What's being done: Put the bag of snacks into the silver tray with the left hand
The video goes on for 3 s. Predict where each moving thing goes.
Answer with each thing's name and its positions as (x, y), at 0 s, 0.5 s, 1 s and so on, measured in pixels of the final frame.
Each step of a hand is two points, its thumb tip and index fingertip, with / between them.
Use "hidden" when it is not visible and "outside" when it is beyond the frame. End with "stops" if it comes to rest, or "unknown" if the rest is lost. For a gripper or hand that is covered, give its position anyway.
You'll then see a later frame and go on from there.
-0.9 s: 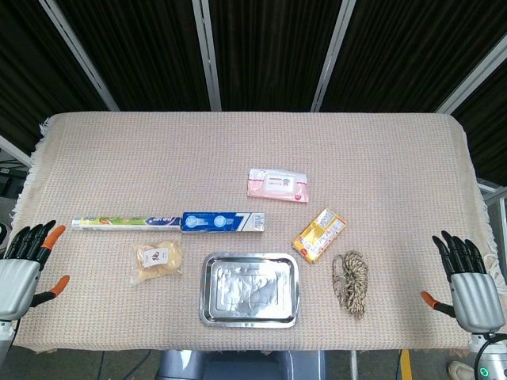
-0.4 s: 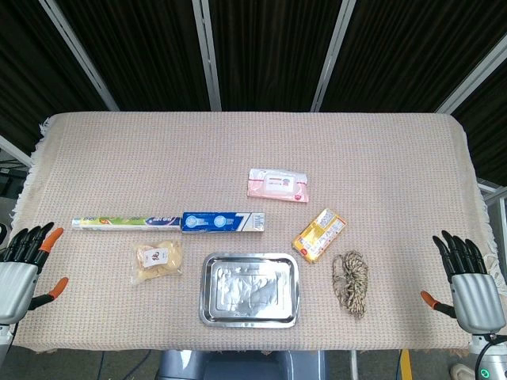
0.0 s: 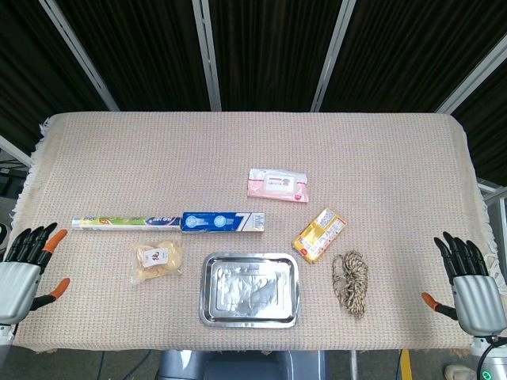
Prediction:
clear bag of snacks: (157, 261) (157, 261) (157, 261) (160, 260) (163, 257) (200, 269) (254, 298)
left robot hand: (69, 279)/(67, 230) (104, 289)/(117, 239) (140, 285)/(158, 242) (154, 276)/(167, 247) (163, 268)/(171, 248) (197, 279)/(210, 260) (244, 297)/(273, 263)
right robot hand: (423, 294)/(435, 238) (427, 295)/(440, 240) (429, 296)/(443, 241) (430, 297)/(443, 241) (431, 297)/(444, 241) (431, 297)/(445, 241) (435, 298)/(451, 242)

